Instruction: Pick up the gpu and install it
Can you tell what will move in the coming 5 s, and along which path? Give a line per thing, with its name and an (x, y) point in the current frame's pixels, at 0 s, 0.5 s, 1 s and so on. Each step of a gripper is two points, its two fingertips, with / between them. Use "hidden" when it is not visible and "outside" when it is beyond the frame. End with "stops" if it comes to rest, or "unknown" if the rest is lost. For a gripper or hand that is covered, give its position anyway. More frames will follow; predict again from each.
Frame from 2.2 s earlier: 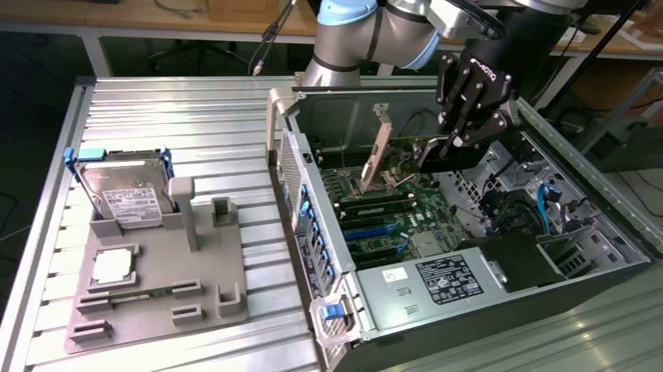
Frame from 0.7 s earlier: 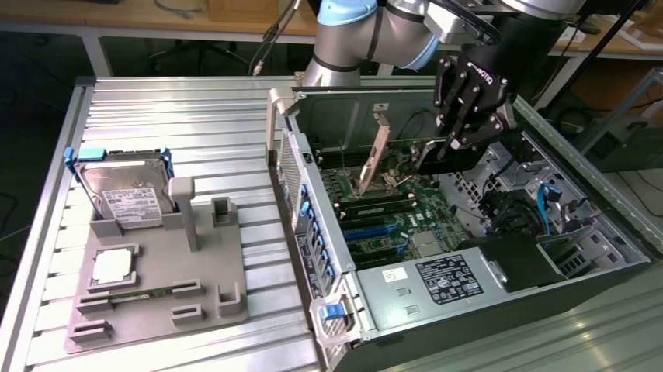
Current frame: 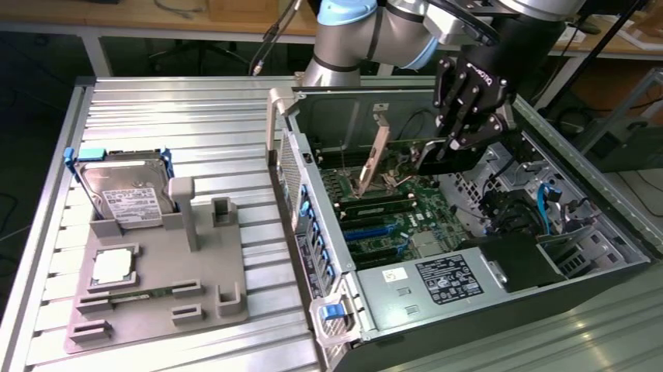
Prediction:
graphics card with metal bracket: (421, 158) (420, 159) (420, 159) (419, 160) (418, 160) (418, 162) (418, 164) (417, 166) stops
gripper: (437, 146)/(443, 156) (437, 146)/(443, 156) (436, 147)/(443, 157) (436, 148)/(442, 157) (436, 148)/(442, 158) (435, 149)/(441, 159) (434, 151)/(440, 161) (433, 153)/(439, 163) stops

